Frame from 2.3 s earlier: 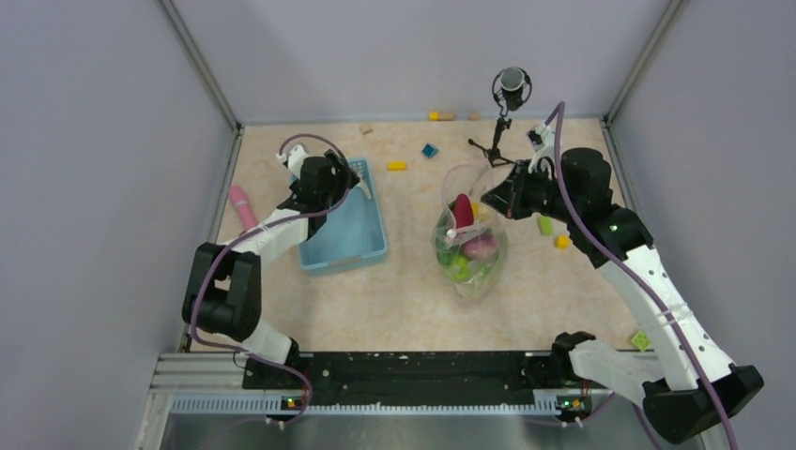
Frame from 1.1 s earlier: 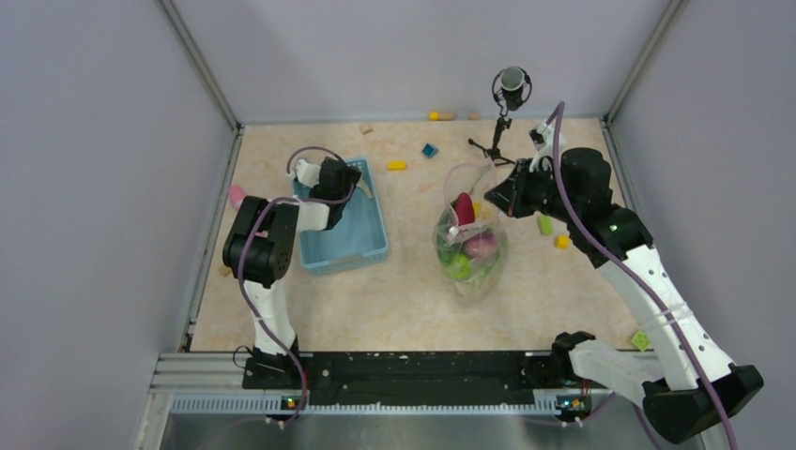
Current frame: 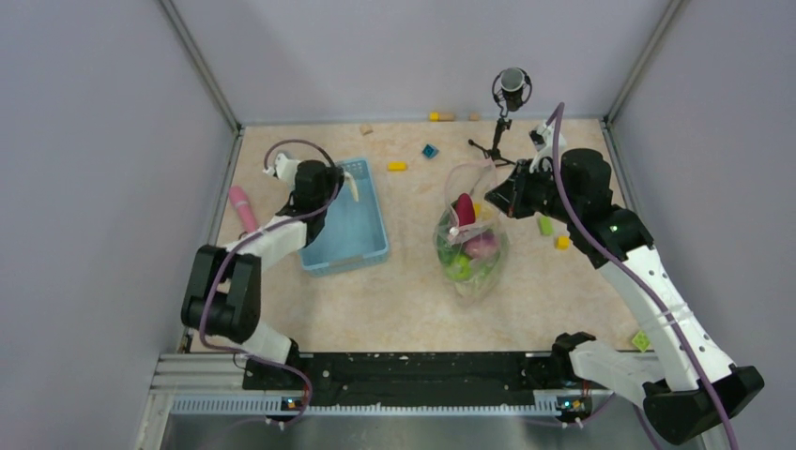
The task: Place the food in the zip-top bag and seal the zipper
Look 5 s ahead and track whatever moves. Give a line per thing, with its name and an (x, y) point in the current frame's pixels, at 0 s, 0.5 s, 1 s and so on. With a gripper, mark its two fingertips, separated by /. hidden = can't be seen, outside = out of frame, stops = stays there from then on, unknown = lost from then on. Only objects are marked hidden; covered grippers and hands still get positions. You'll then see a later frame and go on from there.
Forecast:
white toy garlic: (350, 184) (391, 168) (449, 174) (466, 196) hidden hidden hidden hidden hidden hidden hidden
robot's left gripper: (338, 171)/(339, 169) (395, 143)/(396, 143) (456, 150)/(458, 151) (472, 174)/(474, 174) (459, 184)/(486, 192) (431, 192)/(459, 213) (441, 226)/(459, 245) (454, 226)/(459, 231) (453, 229)/(453, 229) (451, 209)/(451, 209) (448, 218)/(448, 218)
robot's right gripper: (487, 194)/(487, 194) (482, 197)/(483, 197) (481, 199)/(481, 198) (481, 200)/(482, 200) (483, 200)/(484, 200) (484, 198)/(485, 198) (486, 194)/(486, 194) (491, 191)/(492, 191) (489, 195)/(496, 193) (474, 216)/(496, 177) (461, 232)/(463, 192)

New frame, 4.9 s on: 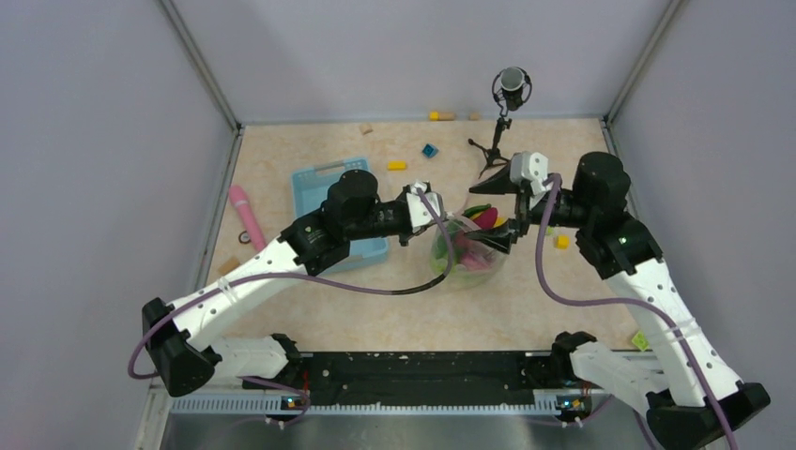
white toy garlic: hidden hidden hidden hidden hidden hidden (459, 232) (458, 220) (469, 220) (504, 225) (520, 240)
clear zip-top bag of toy vegetables: (471, 239) (473, 240) (472, 241) (471, 243) (466, 245) (453, 239) (440, 230) (439, 222) (451, 218) (470, 232) (476, 240)
robot's left gripper: (448, 217)/(448, 217) (447, 218)/(447, 218) (446, 220)/(446, 220) (443, 218)/(443, 218) (427, 214)/(427, 214) (400, 191)/(400, 191) (388, 181)/(388, 181) (388, 168)/(388, 168) (386, 161)/(395, 162) (352, 161)/(390, 166) (327, 178)/(366, 174)
robot's right gripper: (464, 232)/(469, 190) (445, 225)/(445, 197) (443, 221)/(443, 213) (444, 217)/(444, 216) (447, 213)/(447, 211) (459, 194)/(460, 192) (475, 186)/(476, 184) (498, 182)/(500, 181) (509, 199)/(511, 198) (535, 226)/(537, 226) (529, 221)/(571, 231)

